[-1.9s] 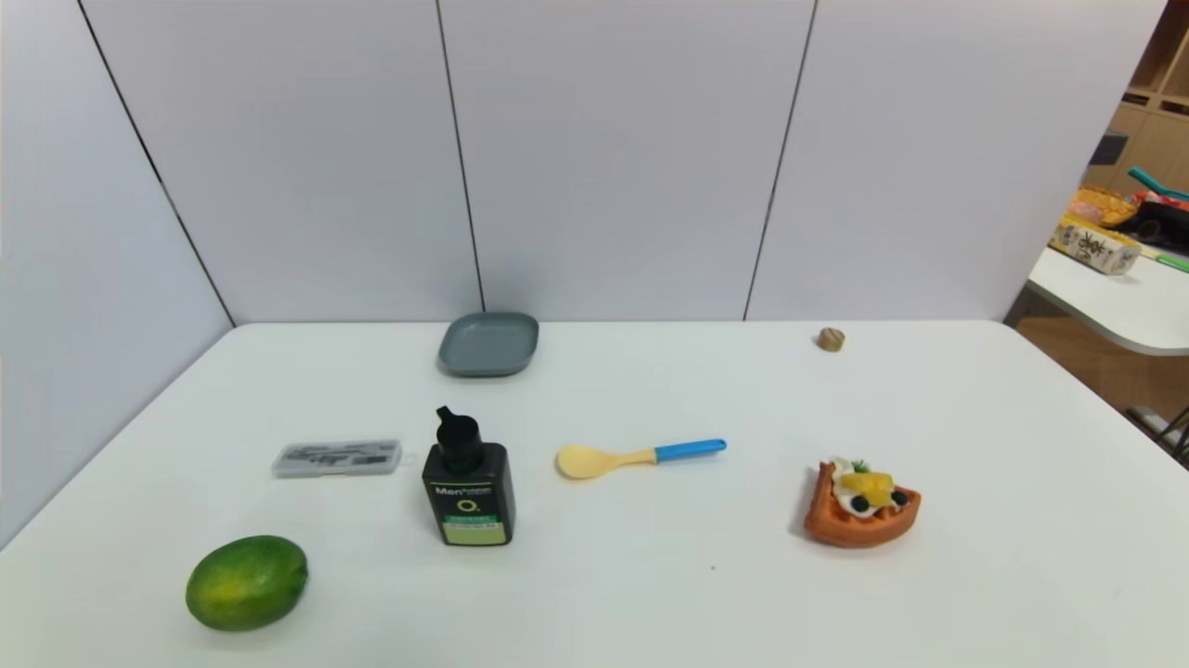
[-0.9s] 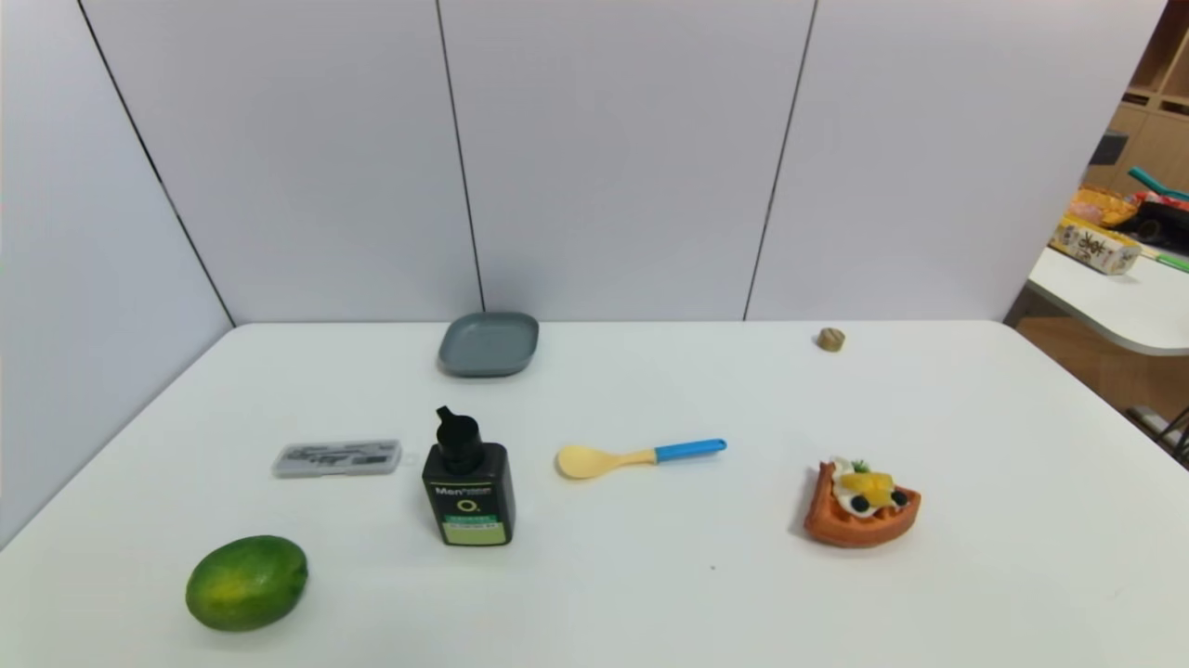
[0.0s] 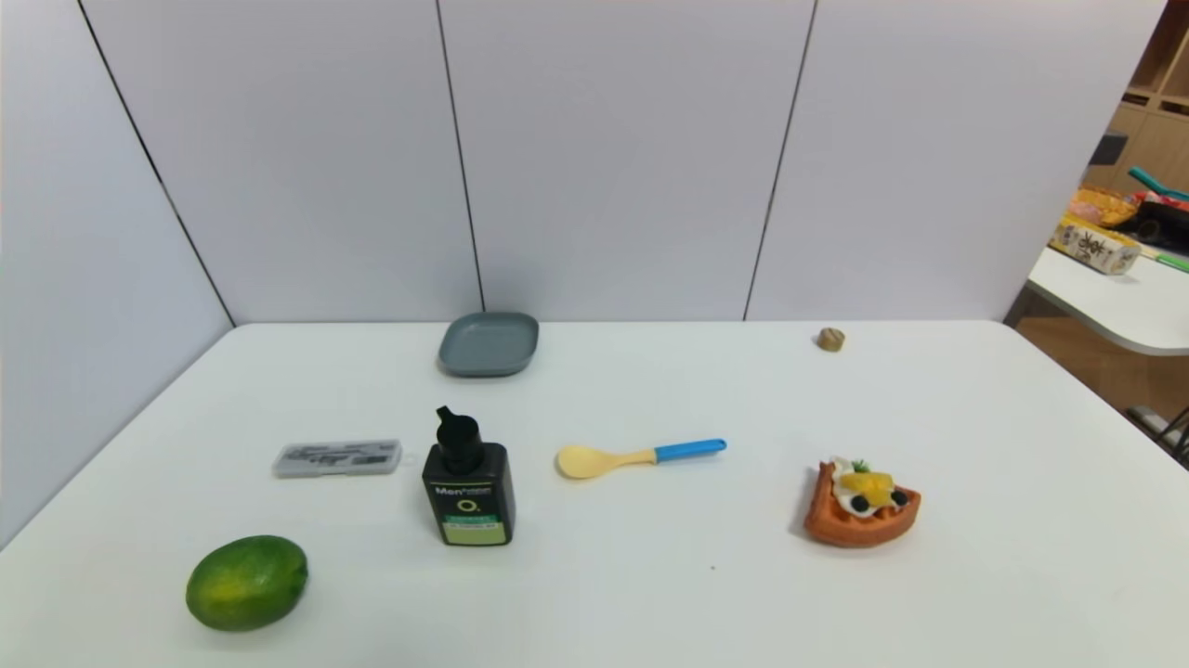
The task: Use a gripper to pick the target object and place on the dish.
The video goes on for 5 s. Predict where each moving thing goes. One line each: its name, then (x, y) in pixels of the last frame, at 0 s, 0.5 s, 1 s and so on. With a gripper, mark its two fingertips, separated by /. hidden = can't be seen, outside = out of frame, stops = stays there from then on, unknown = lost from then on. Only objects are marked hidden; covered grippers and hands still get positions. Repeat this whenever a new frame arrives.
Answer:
clear plastic case with dark contents: (338, 458) (338, 458) (338, 458) (338, 458) (338, 458) (338, 458) (338, 458) (338, 458) (334, 467) (330, 464) (347, 399)
robot's left gripper: outside outside/(45, 486) (105, 303)/(200, 379) (252, 386)/(275, 465) (305, 402)/(311, 474) (330, 403)/(336, 467) (340, 422)/(339, 487) (343, 427)/(342, 492) (343, 447)/(341, 479) (338, 458)/(337, 479) (349, 391)/(350, 412)

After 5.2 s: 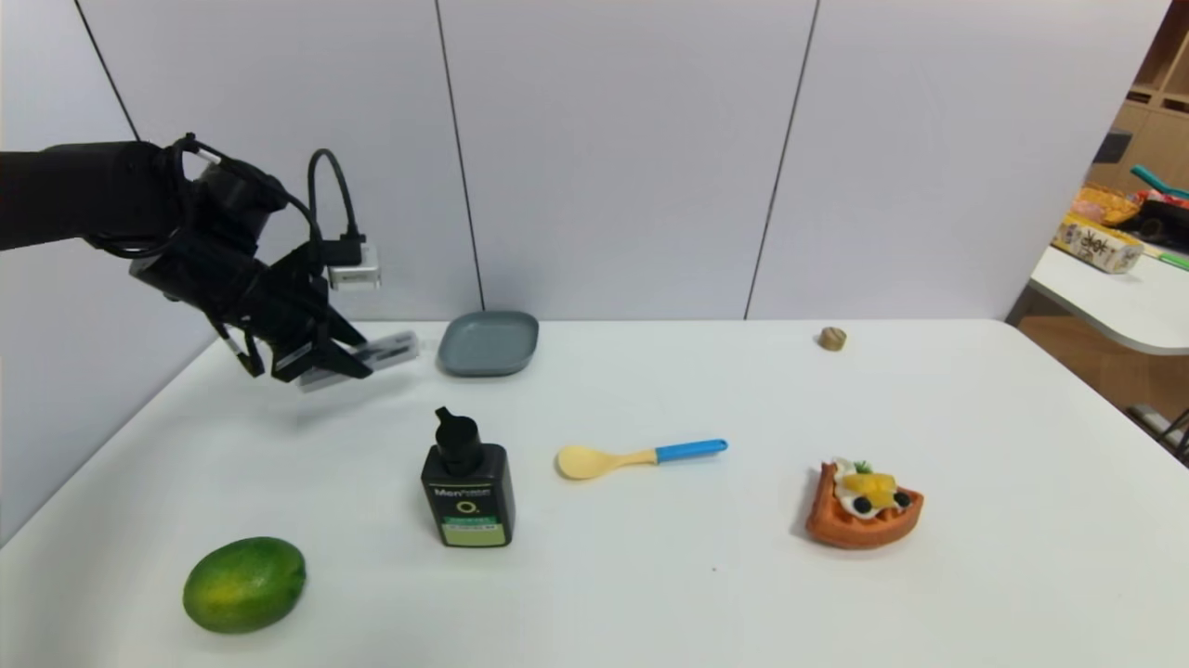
clear plastic case with dark contents: (359, 362) (400, 348) (442, 334) (482, 321) (487, 325) (492, 331) (496, 336) stops
robot's left gripper: (369, 350)/(371, 370) (445, 312)/(449, 331) (473, 304)/(477, 324) (489, 307)/(494, 327) (494, 312)/(498, 331) (496, 310)/(503, 341) (490, 295)/(499, 346) (388, 265)/(403, 337) (167, 367)/(238, 453) outside/(91, 485) outside/(46, 644)

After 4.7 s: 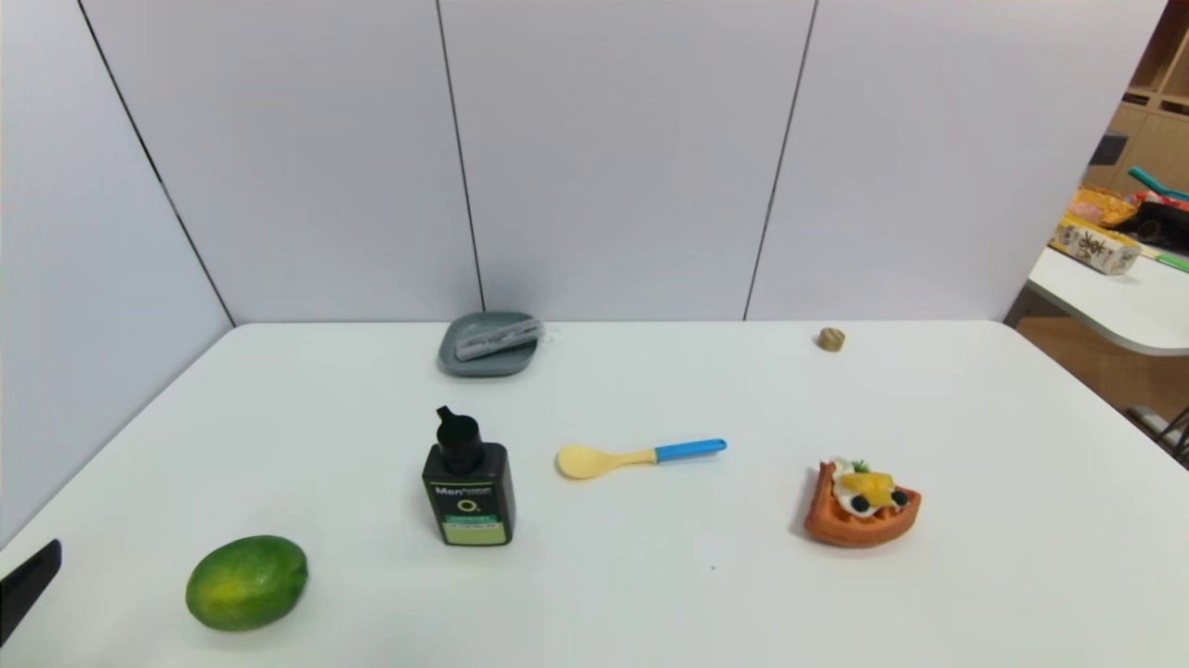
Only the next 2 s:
robot's left gripper: outside/(30, 548) outside outside stops

